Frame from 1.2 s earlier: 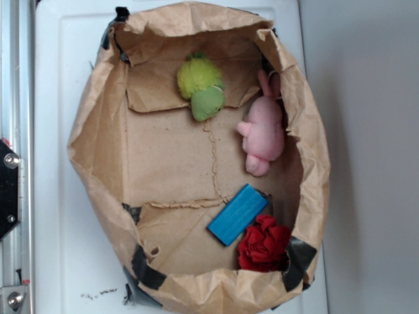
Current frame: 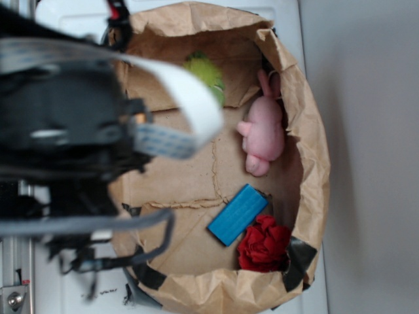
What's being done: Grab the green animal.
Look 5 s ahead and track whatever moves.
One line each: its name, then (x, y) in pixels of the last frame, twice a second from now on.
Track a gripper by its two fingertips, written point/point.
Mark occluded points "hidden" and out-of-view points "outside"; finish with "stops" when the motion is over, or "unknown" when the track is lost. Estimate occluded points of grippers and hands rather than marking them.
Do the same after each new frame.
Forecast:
black robot gripper: (82, 230)/(85, 131) (157, 192)/(158, 93) (206, 169)/(206, 71) (215, 169)/(213, 72) (214, 167)/(216, 72) (192, 159)/(225, 72) (173, 149)/(232, 77) (162, 141)/(237, 82) (168, 146)/(239, 84) (175, 148)/(244, 88) (180, 149)/(250, 91)

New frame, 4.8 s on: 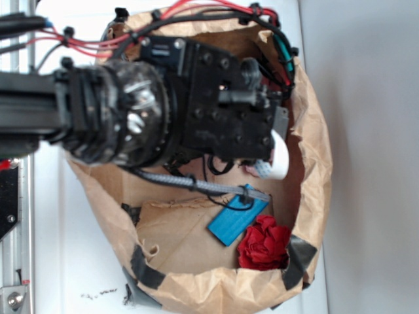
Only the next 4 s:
green plush animal: hidden hidden hidden (202, 86) hidden hidden (182, 89) (228, 102) (238, 136)
pink plush bunny: (263, 128) hidden hidden (263, 128) (262, 128) (258, 128) (240, 130) stops
black robot gripper: (180, 149)/(247, 90) (180, 146)/(251, 89) (179, 130)/(245, 77) (178, 117)/(238, 68) (180, 110)/(221, 73) (181, 107)/(211, 77) (174, 114)/(206, 76) (235, 136)/(250, 80) (261, 171)/(265, 108)

